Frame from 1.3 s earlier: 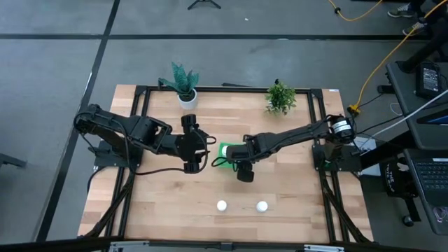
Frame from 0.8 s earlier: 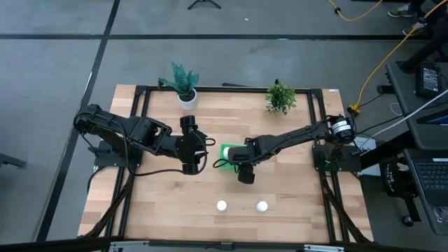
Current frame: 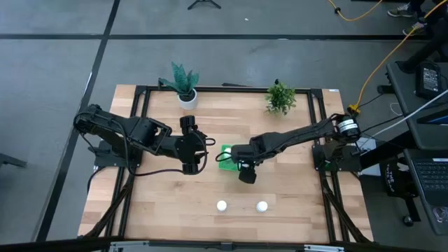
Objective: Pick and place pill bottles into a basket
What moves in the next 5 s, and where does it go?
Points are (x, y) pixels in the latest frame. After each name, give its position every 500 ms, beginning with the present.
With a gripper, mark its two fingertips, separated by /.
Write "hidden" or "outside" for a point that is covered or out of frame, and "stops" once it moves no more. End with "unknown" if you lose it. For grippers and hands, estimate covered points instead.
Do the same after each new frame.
white pill bottle: (222, 206) (222, 206) (222, 206) (222, 206) (222, 206) (222, 206) (222, 206) (222, 206) (222, 206) hidden (231, 165)
robot's left gripper: (207, 137)/(208, 152) (195, 138)/(195, 153) (207, 166)/(205, 180) (210, 166)/(208, 183) (221, 198)/(217, 216) (226, 194)/(223, 212) (227, 196)/(223, 213) (226, 200)/(223, 212) (223, 198)/(222, 207) (229, 173)/(228, 182) (233, 160)/(232, 168)
robot's right gripper: (244, 171)/(247, 159) (255, 145)/(261, 132) (288, 144)/(295, 131) stops

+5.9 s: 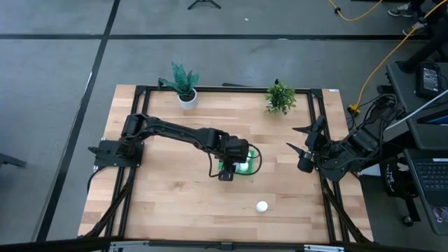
robot's left gripper: (237, 161)/(236, 168) (236, 163)/(235, 170) (236, 162)/(235, 172) (240, 156)/(238, 168) (233, 143)/(234, 156) (215, 151)/(216, 164) (210, 161)/(211, 174) (210, 163)/(210, 177) (211, 160)/(211, 174) stops
robot's right gripper: (287, 144)/(293, 130) (287, 145)/(293, 131) (287, 145)/(293, 131) (287, 153)/(290, 138) (284, 191)/(279, 175) (263, 208)/(261, 190) (258, 213)/(262, 197) (260, 213)/(265, 197) (262, 213)/(267, 197) (261, 213)/(265, 199) (260, 211)/(262, 204)

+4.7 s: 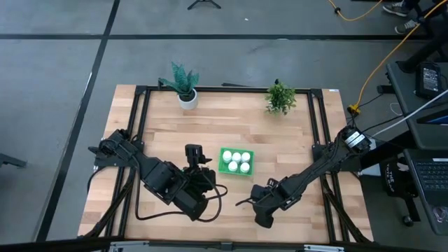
robot's left gripper: (211, 159)/(212, 173) (211, 158)/(212, 172) (209, 148)/(213, 161) (182, 118)/(190, 133) (143, 87)/(146, 102) (146, 116)/(143, 126) (153, 153)/(144, 162) (157, 148)/(153, 155) (170, 159)/(166, 165) (177, 156)/(174, 162) (177, 156)/(174, 163)
robot's right gripper: (260, 212)/(263, 202) (259, 212)/(261, 204) (257, 212)/(259, 204) (241, 183)/(241, 174) (238, 169)/(237, 160) (236, 159)/(236, 150) (224, 154)/(223, 145) (222, 152)/(222, 143) (223, 152)/(222, 143) (222, 151)/(221, 142) (219, 151)/(218, 141)

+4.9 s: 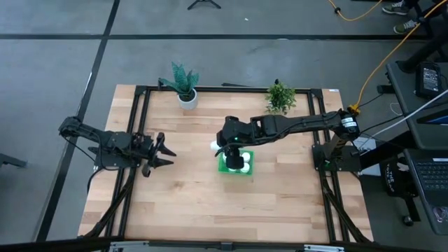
robot's left gripper: (177, 156)/(174, 163) (177, 156)/(174, 163) (179, 143)/(178, 150) (178, 135)/(178, 142) stops
robot's right gripper: (219, 151)/(219, 142) (219, 151)/(218, 141) (226, 157)/(225, 148) (227, 168)/(225, 159) (226, 172)/(225, 164) (227, 168)/(226, 159) (228, 168)/(226, 160) (230, 170)/(228, 162) stops

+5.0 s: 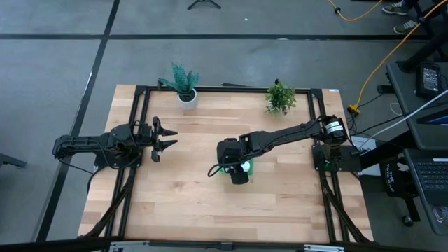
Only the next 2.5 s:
robot's right gripper: (228, 172)/(226, 162) (221, 167)/(218, 156) (218, 141)/(217, 126) (250, 125)/(250, 113) (265, 137)/(265, 127) (276, 143)/(274, 134)

